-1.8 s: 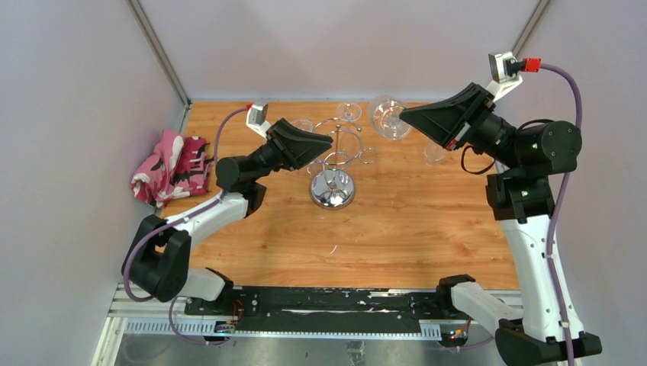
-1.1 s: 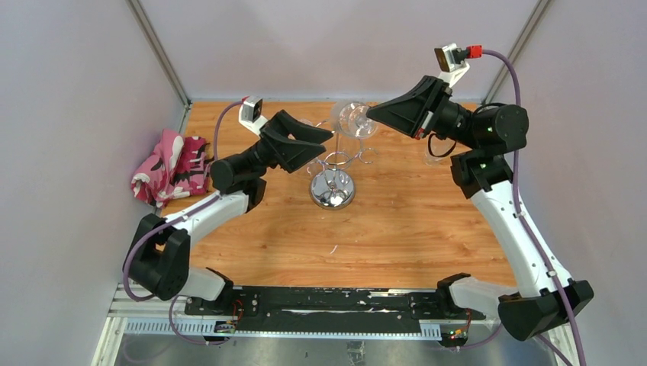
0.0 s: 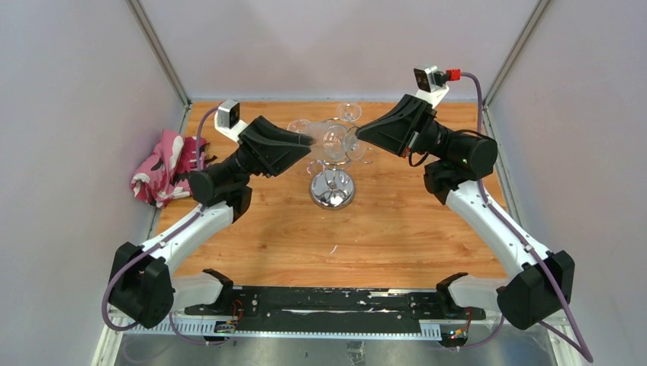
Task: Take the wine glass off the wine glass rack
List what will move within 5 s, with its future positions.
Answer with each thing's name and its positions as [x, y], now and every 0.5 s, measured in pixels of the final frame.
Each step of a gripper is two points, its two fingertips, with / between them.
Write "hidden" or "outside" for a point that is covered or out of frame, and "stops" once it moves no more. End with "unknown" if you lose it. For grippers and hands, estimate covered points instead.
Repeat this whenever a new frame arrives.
short clear wine glass: [332, 141] [316, 141] [306, 140] [295, 136] [220, 78] hidden [242, 124] [248, 143] stops
robot's left gripper: [314, 139]/[309, 146] [307, 146]/[302, 153] [301, 153]/[298, 156] [292, 146]/[290, 150] [215, 73]/[220, 72] [241, 90]/[246, 89] [248, 126]/[253, 125] [254, 143]/[257, 142] [257, 146]/[261, 146] [253, 142]/[262, 141] [242, 113]/[253, 111]
robot's right gripper: [355, 129]/[355, 129] [337, 127]/[337, 127] [329, 123]/[329, 123] [332, 127]/[322, 121] [359, 122]/[365, 119] [401, 121]/[424, 117] [408, 123]/[432, 119] [408, 123]/[431, 120] [407, 122]/[429, 121] [403, 123]/[424, 122] [391, 124]/[410, 123]

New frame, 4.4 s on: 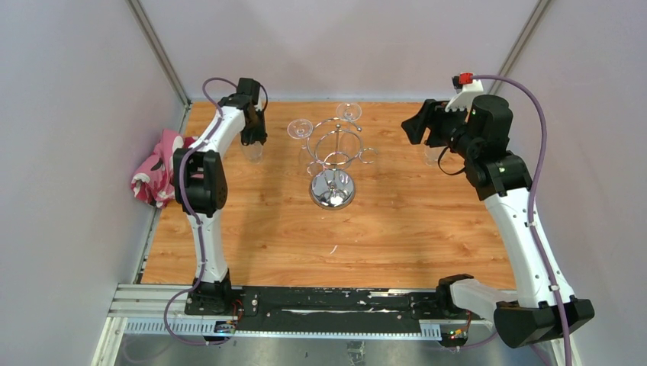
robot's left gripper: [254, 144]/[261, 143] [244, 119]/[255, 117] [260, 109]/[272, 110] [268, 119]/[279, 121] [267, 119]/[278, 121] [267, 120]/[278, 122] stops
robot's right gripper: [403, 123]/[425, 121] [393, 124]/[413, 123] [369, 114]/[383, 116] [357, 103]/[362, 105] [356, 102]/[360, 104] [355, 103]/[358, 105] [353, 103]/[357, 106] [352, 101]/[355, 103] [348, 107]/[352, 109] [348, 113]/[348, 113] [351, 108]/[351, 108]

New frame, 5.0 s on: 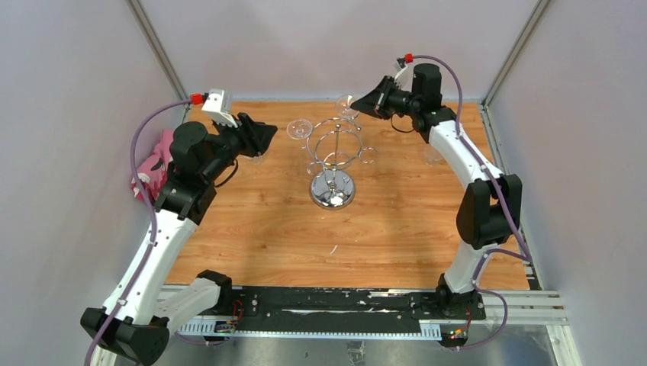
tall clear flute glass: [347, 123] [353, 113] [400, 93] [405, 103] [393, 90] [369, 100] [348, 111] [322, 128] [310, 136] [293, 128] [193, 78]
robot's left gripper: [264, 124]/[276, 126] [263, 124]/[274, 126] [271, 126]/[284, 128] [304, 93]/[310, 101] [317, 90]/[310, 101] [316, 89]/[307, 101] [303, 97]/[294, 111] [288, 119]/[279, 135] [271, 148]/[268, 152] [267, 151]/[265, 156] [172, 92]/[177, 94]
robot's right gripper: [352, 106]/[352, 106] [357, 95]/[357, 96] [395, 83]/[395, 83] [415, 108]/[415, 107] [424, 104]/[423, 104] [393, 114]/[393, 114] [384, 112]/[383, 112] [363, 123]/[363, 123] [358, 123]/[358, 123] [361, 120]/[342, 115] [362, 122]/[351, 124]

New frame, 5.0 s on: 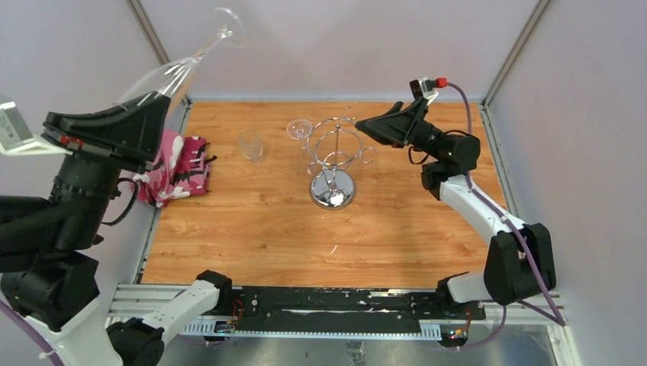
tall clear flute glass: [178, 71] [202, 153] [222, 178] [229, 170] [230, 165] stops
robot's left gripper: [164, 88]/[170, 89] [208, 151]/[214, 150] [222, 174]/[228, 173] [232, 159]/[237, 158] [228, 152]/[232, 151] [228, 152]/[233, 151] [223, 144]/[233, 142] [219, 108]/[230, 104] [275, 109]/[280, 105] [276, 128]/[284, 123] [288, 129]/[295, 125]
robot's right gripper: [366, 121]/[356, 122] [384, 118]/[383, 120] [385, 122]/[388, 124] stops

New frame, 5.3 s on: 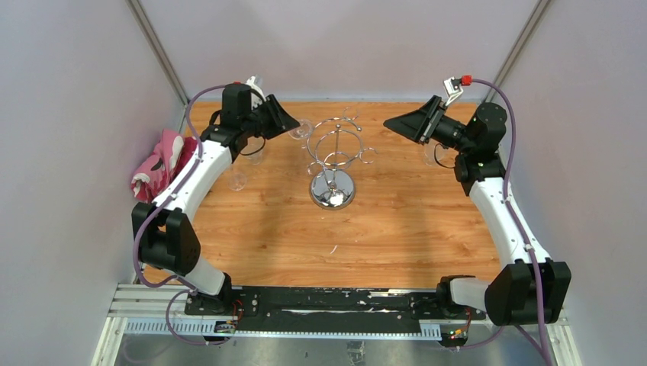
tall clear flute glass: [304, 148] [306, 148] [306, 147] [310, 145] [307, 135] [300, 120] [307, 95] [334, 94] [343, 116] [347, 123] [348, 122]
robot's left gripper: [292, 127]/[299, 123] [297, 126]/[304, 123] [303, 130]/[308, 128] [310, 132]/[312, 131] [307, 123]/[309, 122] [291, 111]/[292, 109] [299, 77]/[300, 76] [314, 108]/[313, 110] [309, 152]/[307, 155] [313, 149]/[311, 151] [316, 146]/[314, 148]
robot's right gripper: [385, 121]/[389, 124] [386, 121]/[390, 124] [386, 121]/[390, 124] [386, 121]/[390, 124] [387, 121]/[390, 125] [389, 120]/[391, 124] [398, 116]/[401, 121] [409, 115]/[415, 113] [416, 112]/[419, 99] [407, 89]/[402, 78] [381, 101]/[375, 90]

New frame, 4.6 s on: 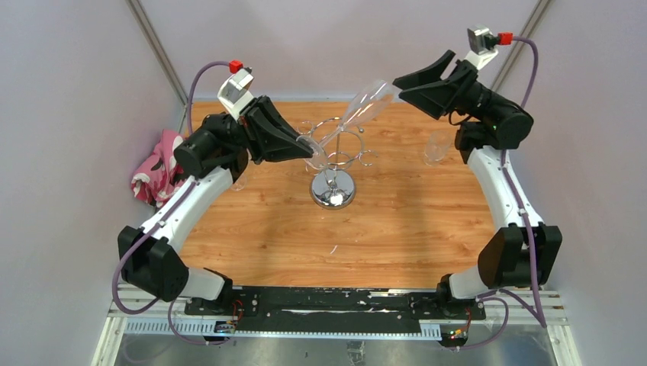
tall clear flute glass: [348, 122] [348, 122] [352, 119] [357, 110] [363, 97] [320, 208] [261, 315] [248, 340] stops
robot's left gripper: [314, 148]/[312, 151] [316, 145]/[315, 148] [317, 140]/[315, 142] [322, 112]/[320, 113] [322, 98]/[320, 99] [336, 95]/[336, 95] [331, 87]/[331, 87] [318, 98]/[318, 98] [271, 121]/[272, 121] [262, 137]/[273, 139] [249, 132]/[268, 135]
robot's right gripper: [401, 92]/[394, 80] [379, 103]/[374, 92] [383, 106]/[376, 95] [389, 111]/[384, 102] [394, 104]/[392, 97] [394, 144]/[391, 134] [376, 134]/[376, 133] [371, 165]/[374, 162] [360, 186]/[364, 183] [393, 162]/[403, 158] [396, 138]/[411, 134]

